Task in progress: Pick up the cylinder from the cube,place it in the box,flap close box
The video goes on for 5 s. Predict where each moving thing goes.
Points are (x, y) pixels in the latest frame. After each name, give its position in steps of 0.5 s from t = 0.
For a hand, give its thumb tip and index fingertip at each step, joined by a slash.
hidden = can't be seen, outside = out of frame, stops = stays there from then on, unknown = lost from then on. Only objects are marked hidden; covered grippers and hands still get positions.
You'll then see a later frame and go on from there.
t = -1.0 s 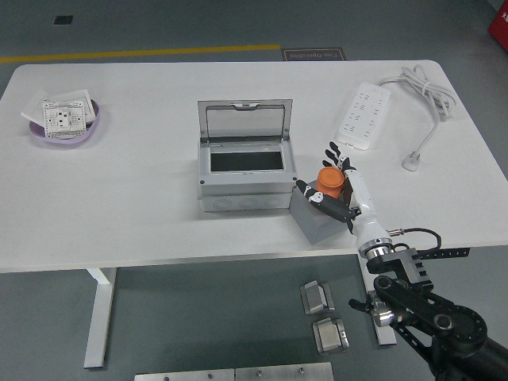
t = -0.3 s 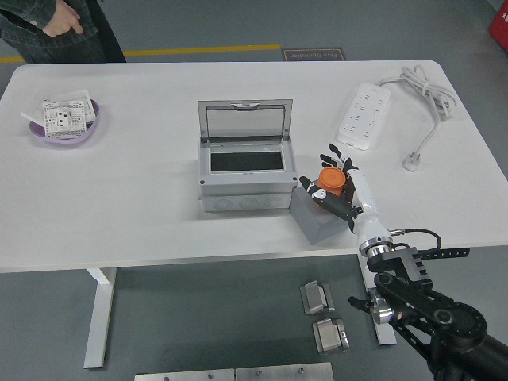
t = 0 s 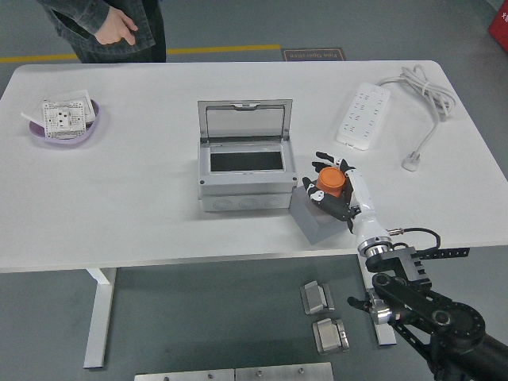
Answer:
orange cylinder: (329, 189) (327, 190) (325, 186) (312, 174) (274, 154) (255, 152) (257, 150) (255, 154) (250, 160) stops
white and black robot hand: (304, 179)/(317, 154) (310, 186)/(309, 165) (308, 172)/(305, 160) (291, 162)/(286, 149) (249, 152)/(242, 137) (231, 155)/(223, 138) (237, 150)/(228, 128) (230, 146)/(218, 107) (231, 143)/(219, 96) (227, 121)/(217, 69) (234, 129)/(228, 79)
human hand on the left: (136, 29)/(133, 44) (167, 51)/(158, 63) (229, 74)/(224, 92) (235, 104)/(236, 122) (234, 103)/(230, 120) (233, 105)/(227, 128) (233, 106)/(226, 133) stops
human hand on the right: outside (254, 54)/(254, 60) (252, 102)/(258, 125) (253, 100)/(258, 131) (254, 95)/(257, 128) (255, 94)/(258, 125) stops

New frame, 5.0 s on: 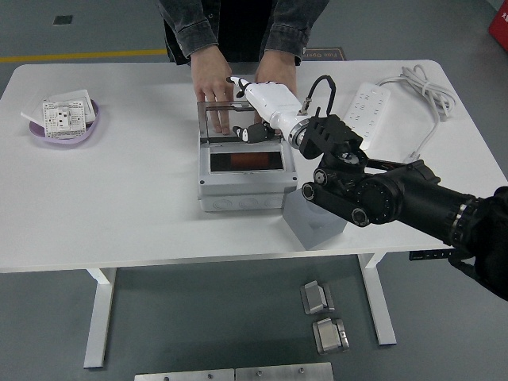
transparent box flap: (245, 121) (245, 129) (247, 156) stops
white and black robot hand: (234, 129)/(228, 79) (230, 148)/(221, 98) (240, 169)/(226, 118) (250, 169)/(243, 116) (305, 152)/(321, 103) (344, 165)/(345, 121) (373, 159)/(329, 125) (393, 126)/(332, 116) (430, 117)/(366, 111) (461, 131)/(402, 116) (465, 132)/(416, 120)
human hand on the left: (232, 106)/(226, 133) (231, 105)/(226, 133) (231, 104)/(226, 133) (231, 100)/(223, 110) (86, 32)/(83, 45) outside outside outside outside outside outside
human hand on the right: (256, 94)/(258, 124) (256, 93)/(259, 122) (256, 93)/(258, 121) (255, 94)/(256, 120) (175, 71)/(186, 77) outside outside outside outside outside outside

